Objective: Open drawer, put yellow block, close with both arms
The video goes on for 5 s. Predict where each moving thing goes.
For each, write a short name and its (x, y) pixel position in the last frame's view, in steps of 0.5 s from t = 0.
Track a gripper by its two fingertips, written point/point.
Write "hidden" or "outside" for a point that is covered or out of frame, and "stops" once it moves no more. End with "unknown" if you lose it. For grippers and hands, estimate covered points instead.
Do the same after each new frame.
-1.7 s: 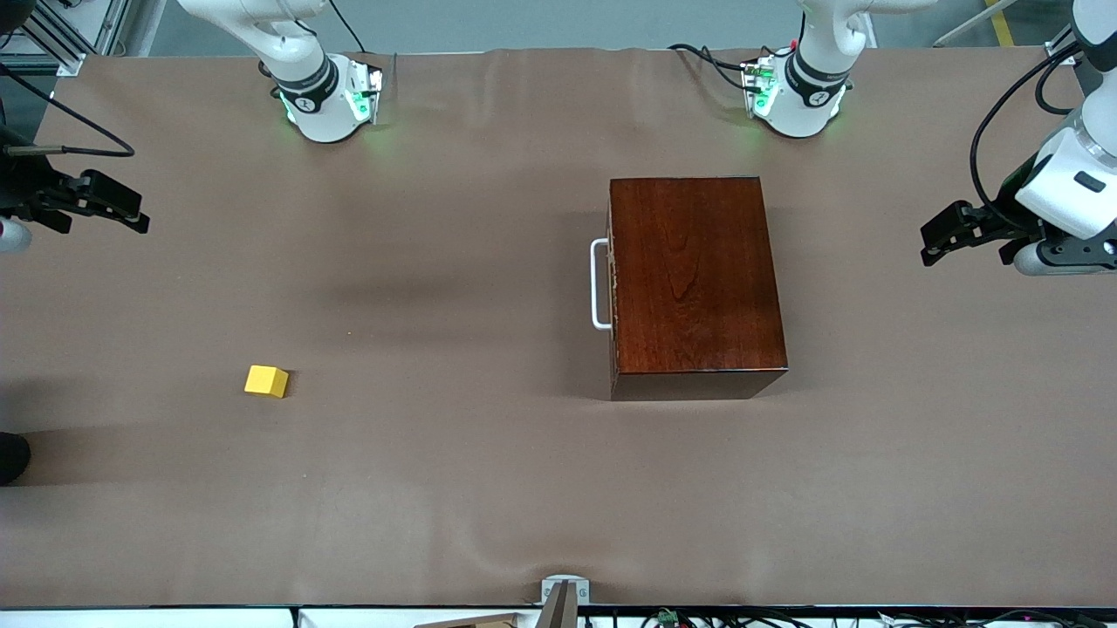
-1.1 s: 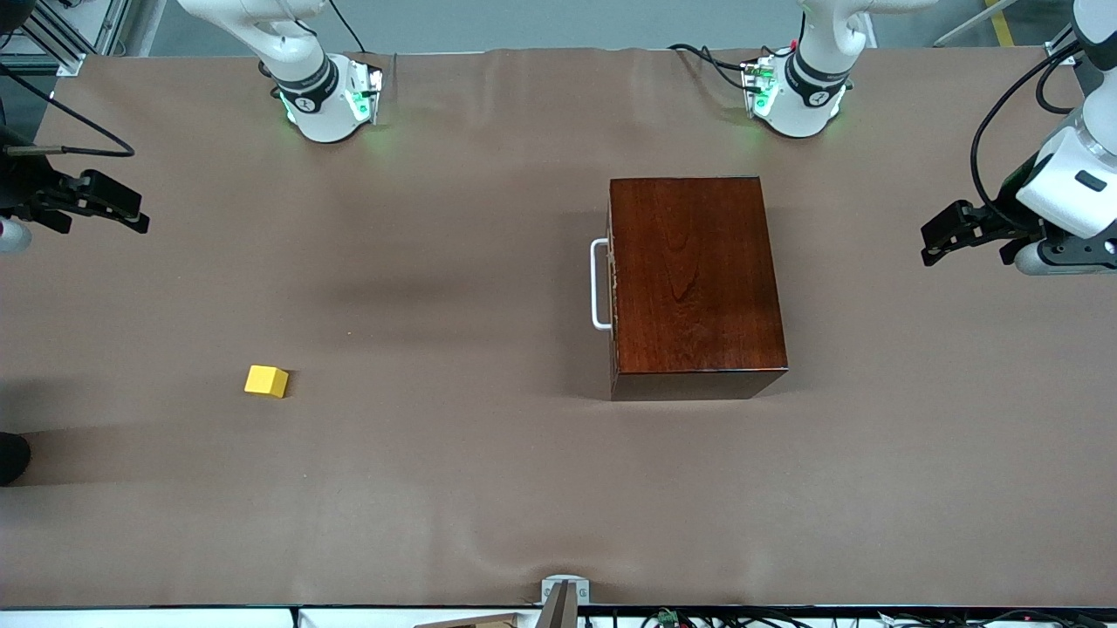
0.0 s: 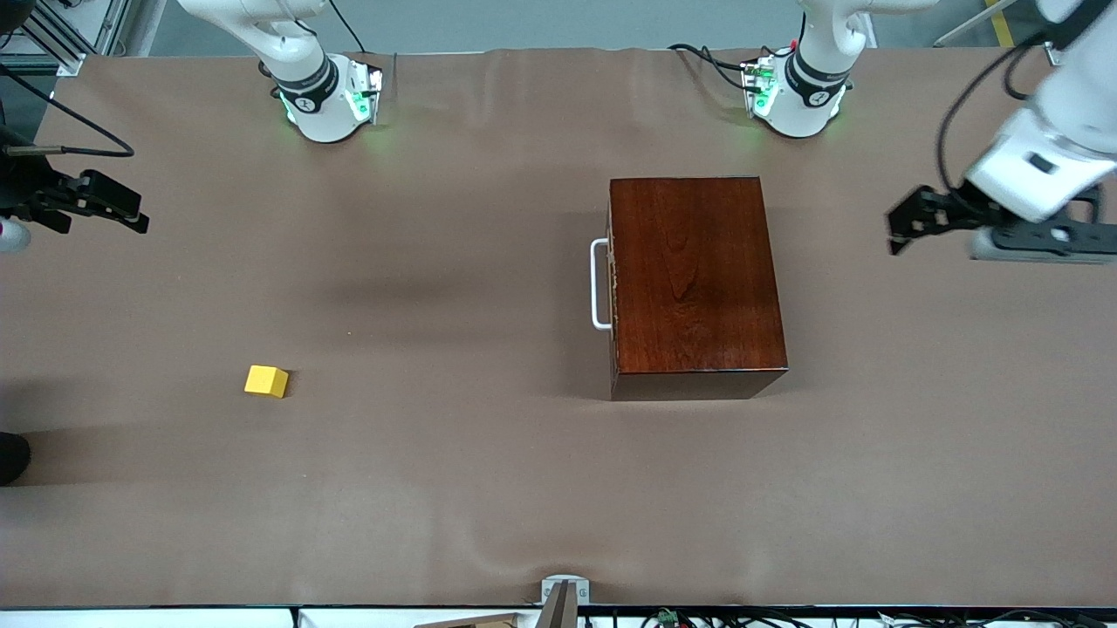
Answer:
robot's left gripper: (897, 251)/(971, 253) (754, 222)/(825, 230) (585, 199)/(649, 197) (522, 224)/(579, 220) (537, 253)/(589, 249) (551, 268)/(600, 265) (556, 274)/(603, 270) (553, 276)/(600, 271) (551, 285)/(597, 280) (549, 290)/(596, 285) (541, 295)/(589, 291)
robot's right gripper: (72, 226)/(143, 226) (71, 226)/(143, 226) (71, 226)/(142, 226) (71, 226)/(142, 226) (71, 227)/(143, 227) (71, 228)/(143, 228) (79, 243)/(148, 244) (54, 262)/(124, 265) (49, 264)/(120, 267) (80, 288)/(148, 290) (144, 332)/(202, 335)

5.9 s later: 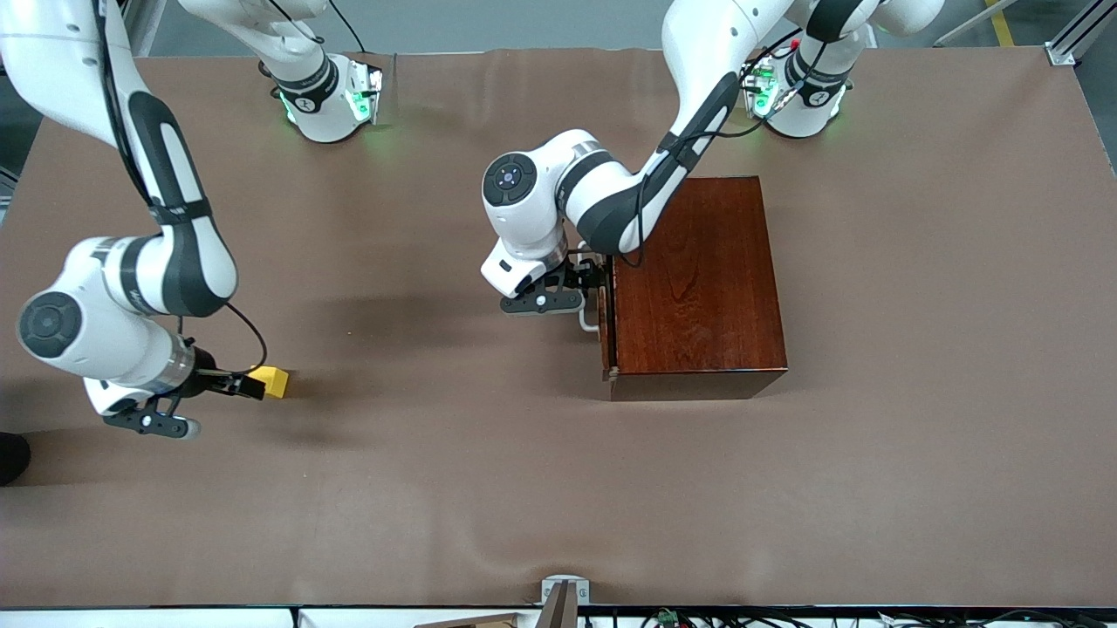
yellow block: (267, 380) (267, 380) (267, 382) (266, 388) (266, 393) (267, 396) (271, 397) (275, 398) (294, 398) (312, 399) (366, 381)
wooden drawer with white handle: (672, 288) (642, 288) (635, 288) (621, 288) (606, 288) (598, 288) stops
robot's left gripper: (535, 298)/(583, 294) (505, 292)/(554, 292) (500, 288)/(548, 289) (491, 287)/(539, 290) (480, 287)/(529, 291) (459, 283)/(508, 290) (456, 289)/(507, 295) (567, 280)/(631, 270) (755, 264)/(827, 255) (868, 247)/(941, 239) (920, 260)/(994, 261)
robot's right gripper: (209, 384)/(257, 393) (228, 391)/(274, 400) (248, 373)/(292, 381) (251, 370)/(293, 377) (259, 376)/(285, 379) (248, 393)/(275, 396) (249, 396)/(277, 396) (258, 392)/(288, 386) (273, 396)/(303, 383) (291, 398)/(319, 378) (319, 400)/(344, 372)

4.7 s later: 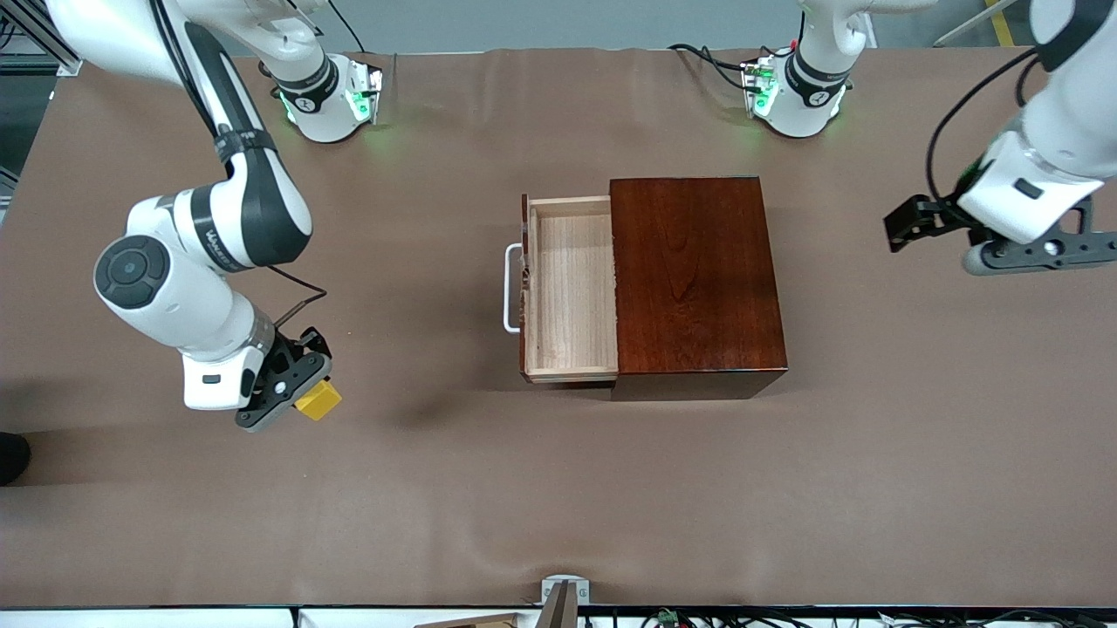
yellow block: (318, 399) (390, 371) (462, 343) (515, 320) (545, 302) (575, 284) (579, 281) stops
robot's left gripper: (893, 246)/(967, 240) (918, 265)/(992, 267) (915, 266)/(989, 268) (915, 266)/(989, 269) (911, 266)/(985, 269) (909, 269)/(983, 272) (910, 272)/(984, 274) (908, 272)/(982, 275) (907, 273)/(980, 276) (900, 274)/(972, 277) (833, 258)/(902, 270)
robot's right gripper: (293, 401)/(321, 378) (347, 395)/(370, 367) (446, 366)/(457, 335) (525, 313)/(524, 283) (544, 301)/(543, 272) (563, 293)/(562, 266) (570, 294)/(570, 268) (570, 303)/(571, 259) (546, 304)/(552, 256) (416, 315)/(444, 263) (227, 335)/(283, 287)

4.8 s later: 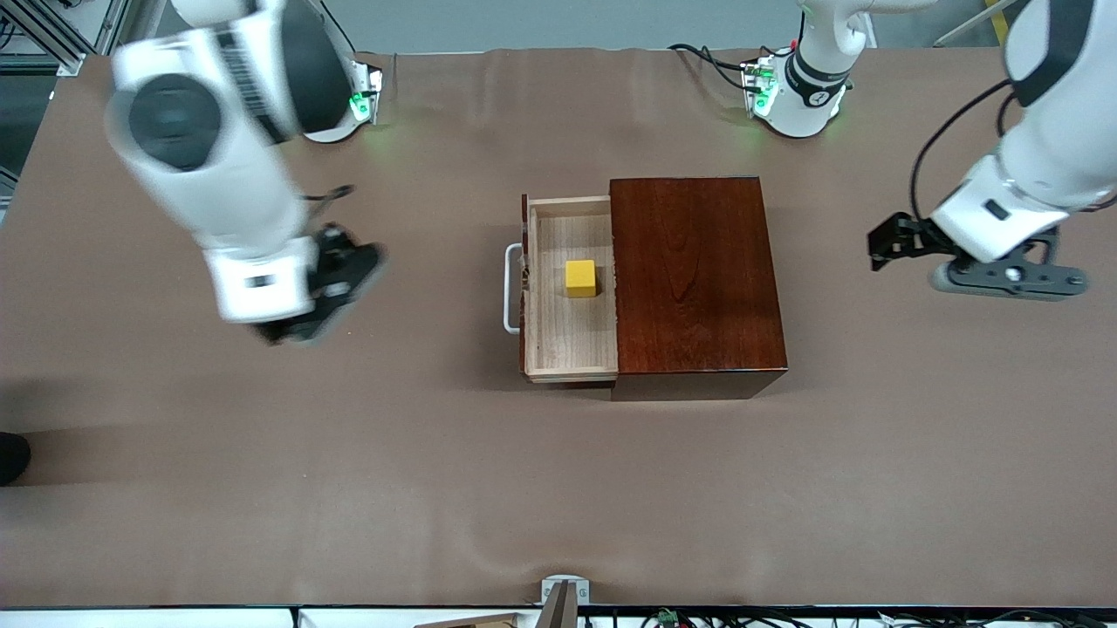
yellow block: (581, 277) (581, 277) (581, 277) (581, 277) (581, 277) (581, 277) (581, 277) (582, 278) (598, 279) (621, 279) hidden
wooden drawer with white handle: (597, 288) (597, 288) (597, 288) (597, 288) (597, 288) (597, 288) (597, 288) (598, 288) (613, 288) (639, 288) (665, 288)
robot's left gripper: (874, 265)/(946, 272) (766, 231)/(832, 253) (611, 134)/(658, 181) (511, 175)/(527, 228) (501, 243)/(500, 292) (506, 268)/(505, 315) (512, 276)/(512, 322) (513, 276)/(511, 322) (530, 275)/(530, 322) (557, 271)/(560, 319) (585, 273)/(591, 322)
robot's right gripper: (294, 333)/(342, 282) (138, 315)/(206, 274) (79, 268)/(154, 249) (89, 223)/(155, 223) (74, 220)/(140, 221) (68, 220)/(135, 220) stops

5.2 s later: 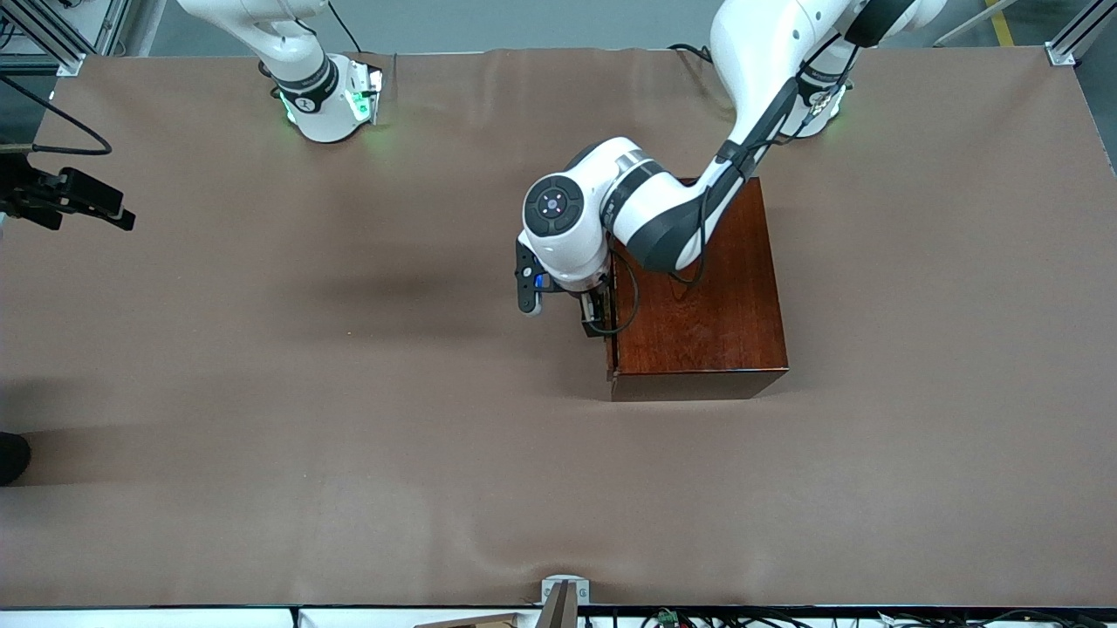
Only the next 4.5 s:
robot's left gripper: (594, 275)/(599, 324) (601, 273)/(604, 321) (607, 272)/(609, 320) (578, 284)/(595, 329) (640, 279)/(686, 320) (770, 283)/(838, 317) (892, 280)/(969, 297) (923, 261)/(994, 254) (927, 258)/(1000, 256) (931, 256)/(1004, 256)

